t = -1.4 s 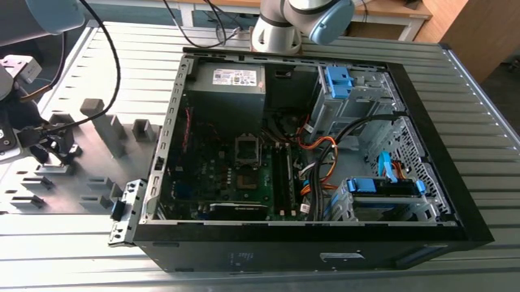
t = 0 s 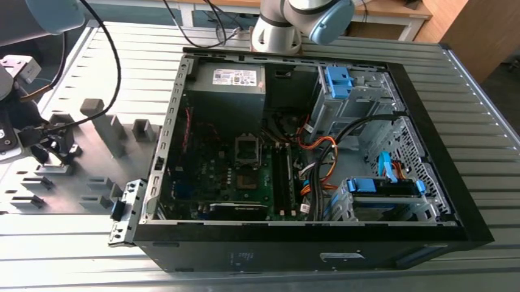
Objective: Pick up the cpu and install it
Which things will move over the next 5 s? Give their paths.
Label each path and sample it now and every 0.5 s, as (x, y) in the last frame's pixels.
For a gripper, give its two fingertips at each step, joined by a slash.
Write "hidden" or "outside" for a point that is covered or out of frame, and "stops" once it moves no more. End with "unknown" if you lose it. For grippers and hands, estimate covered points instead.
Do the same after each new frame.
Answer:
square silver CPU chip: (54, 162) (52, 160) (49, 157) (46, 154) (42, 150) (39, 147) (35, 144) (32, 140) (28, 137) (23, 132) (18, 126)
gripper: (67, 161)/(47, 160) (65, 159)/(45, 158) (63, 157)/(43, 156) (61, 154)/(40, 153) (58, 151)/(36, 150) (54, 147)/(32, 146) (51, 143)/(28, 142) (48, 140)/(25, 139) (46, 138)/(23, 137) (46, 137)/(22, 136) (42, 134)/(18, 132)

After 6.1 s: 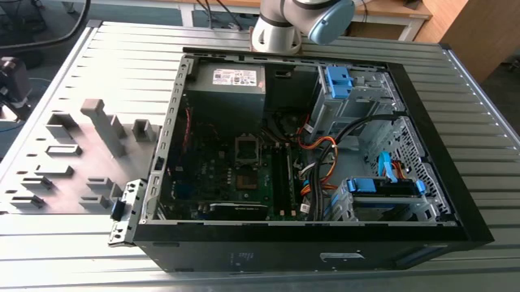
square silver CPU chip: (7, 114) hidden hidden hidden hidden hidden hidden hidden hidden (2, 72) (12, 73)
gripper: (26, 116)/(0, 115) (17, 107)/outside (8, 97)/outside outside outside outside outside outside (9, 74)/outside (22, 75)/outside (35, 75)/(5, 74)

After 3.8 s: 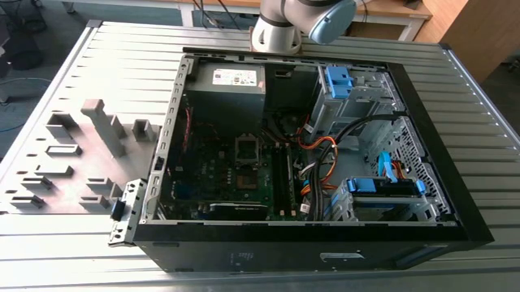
square silver CPU chip: hidden hidden (7, 73) (20, 73) (35, 74) (48, 75) (60, 76) (73, 76) (86, 77) (98, 77) (110, 78)
gripper: (4, 74)/outside (17, 74)/outside (30, 75)/outside (43, 76)/(13, 74) (55, 76)/(25, 75) (68, 77)/(38, 75) (80, 78)/(51, 76) (93, 78)/(63, 77) (105, 79)/(76, 77) (117, 80)/(88, 78) (129, 80)/(100, 78)

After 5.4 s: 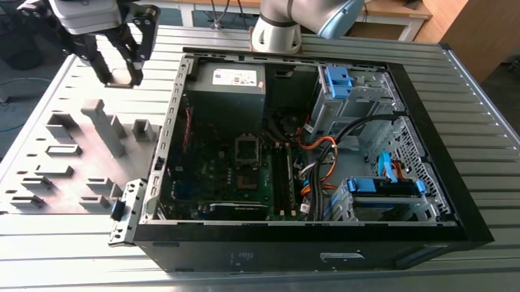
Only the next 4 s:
square silver CPU chip: (119, 79) (131, 79) (143, 80) (156, 80) (169, 81) (183, 81) (193, 82) (203, 82) (213, 83)
gripper: (138, 81)/(110, 79) (148, 81)/(119, 79) (160, 82)/(132, 80) (173, 82)/(145, 81) (186, 83)/(158, 81) (199, 84)/(171, 82) (210, 84)/(183, 83) (221, 85)/(194, 83) (229, 86)/(202, 84)

